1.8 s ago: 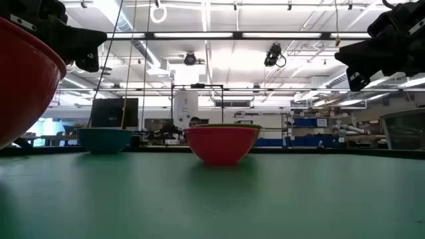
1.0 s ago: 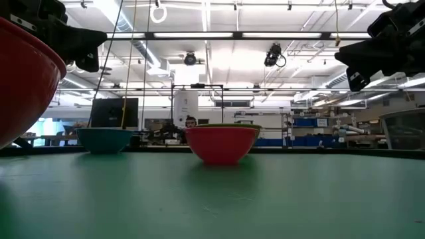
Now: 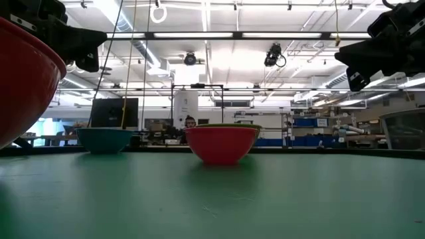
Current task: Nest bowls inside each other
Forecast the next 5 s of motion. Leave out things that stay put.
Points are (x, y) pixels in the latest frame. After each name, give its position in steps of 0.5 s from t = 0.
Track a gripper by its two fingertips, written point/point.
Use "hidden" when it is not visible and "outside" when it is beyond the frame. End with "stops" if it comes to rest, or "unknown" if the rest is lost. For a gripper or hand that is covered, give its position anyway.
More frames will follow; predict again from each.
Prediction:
robot's left gripper: (103, 36)/(103, 35) (103, 33)/(103, 32) (103, 27)/(103, 27) (110, 26)/(110, 26) (131, 45)/(130, 41) (132, 44)/(132, 41) (132, 45)/(131, 41) (147, 43)/(146, 39) (177, 19)/(176, 7) (200, 6)/outside (210, 5)/outside
robot's right gripper: (339, 54)/(335, 59) (339, 54)/(335, 59) (333, 29)/(330, 34) (317, 49)/(318, 53) (308, 66)/(308, 72) (356, 60)/(350, 74) (424, 45)/(413, 67) outside outside outside outside

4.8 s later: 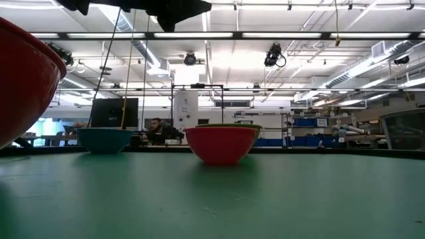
orange bowl: hidden hidden hidden hidden hidden hidden hidden (341, 62) (285, 61) (229, 60) (221, 58)
robot's left gripper: (210, 6)/outside (209, 5)/outside (209, 9)/outside (209, 11)/outside (209, 14)/outside (209, 17)/(208, 1) (208, 20)/(208, 4) (206, 26)/(210, 11) (198, 32)/(207, 23) (191, 37)/(202, 32) (186, 42)/(187, 42)
robot's right gripper: outside outside outside outside outside outside outside (340, 73)/(341, 74) (279, 74)/(281, 75) (262, 71)/(263, 71) (255, 61)/(260, 64)

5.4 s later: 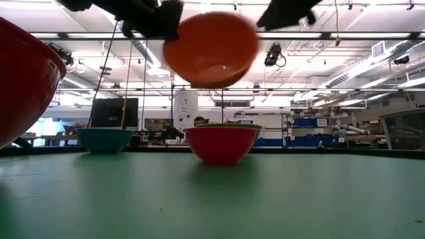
orange bowl: (211, 50) (186, 82) (166, 52) (158, 56) (164, 59) (169, 60) (174, 61) (170, 55) (162, 48) (138, 40) (74, 33)
robot's left gripper: (175, 41)/(175, 41) (162, 60)/(162, 60) (147, 47)/(147, 46) (141, 62)/(141, 62) (144, 64)/(144, 64) (143, 47)/(147, 42) (140, 1)/outside outside (122, 25)/(110, 20) (94, 10)/(93, 9) outside
robot's right gripper: (259, 25)/(267, 28) (262, 2)/(267, 7) outside/(225, 2) (204, 21)/(200, 25) (202, 55)/(197, 56) (201, 56)/(201, 56) (197, 53)/(197, 53) (187, 39)/(186, 39) (185, 34)/(184, 34) (186, 19)/(186, 25) outside/(218, 6)

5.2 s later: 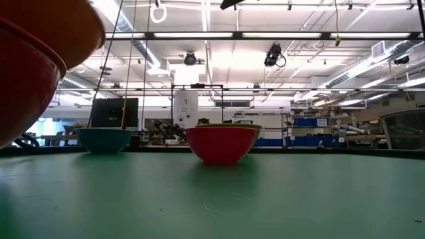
orange bowl: (48, 31) (36, 31) (23, 32) hidden hidden hidden hidden hidden hidden hidden hidden
robot's left gripper: outside outside outside outside outside (62, 16)/(52, 1) (95, 50)/(96, 41) (135, 68)/(142, 62) (146, 92)/(157, 86) (154, 102)/(166, 96) (148, 99)/(161, 92)
robot's right gripper: outside/(221, 9) outside/(219, 11) (213, 3)/(222, 14) outside/(222, 12) (234, 23)/(251, 32) (268, 49)/(287, 52) (259, 88)/(279, 91) (254, 117)/(270, 120) (251, 136)/(265, 139) (251, 136)/(260, 137) (243, 133)/(244, 134)

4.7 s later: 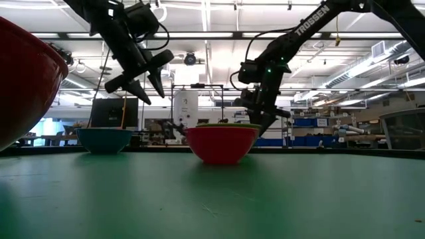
green bowl: (229, 138) (219, 136) (207, 130) (196, 123) (189, 118) (174, 107) (125, 75) (76, 43) (35, 23) (18, 23) (11, 25)
robot's left gripper: (151, 102)/(163, 96) (149, 100)/(161, 93) (159, 102)/(172, 95) (159, 106)/(170, 100) (161, 104)/(168, 101) (152, 104)/(152, 104) (124, 95)/(125, 94) (85, 66)/(85, 66) (28, 35)/(28, 34) (14, 45)/(13, 44) outside
robot's right gripper: (251, 136)/(257, 137) (231, 129)/(233, 130) (215, 120)/(217, 120) (211, 116)/(212, 116) (207, 106)/(209, 107) (201, 100)/(205, 104) (193, 53)/(197, 66) (199, 40)/(204, 54) (191, 50)/(203, 65) (189, 42)/(204, 59) (188, 39)/(204, 56)

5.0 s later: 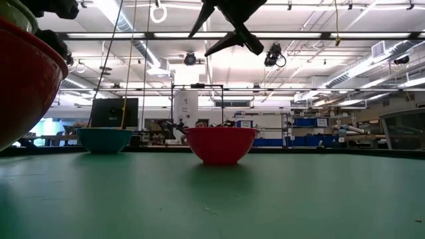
large red bowl: (27, 82) (27, 82) (27, 82) (27, 82) (27, 82) (30, 85) (34, 90) stops
robot's left gripper: outside outside outside outside outside outside (17, 77)/outside (50, 60)/(47, 49) (83, 70)/(96, 68) (107, 111)/(117, 111) (103, 119)/(108, 120)
robot's right gripper: (188, 39)/(204, 56) (188, 36)/(204, 54) (192, 39)/(209, 56) (192, 39)/(210, 56) (193, 42)/(210, 59) (203, 53)/(221, 68) (207, 68)/(223, 80) (181, 89)/(193, 101) (167, 106)/(175, 121) (172, 94)/(177, 110) (178, 94)/(182, 109)

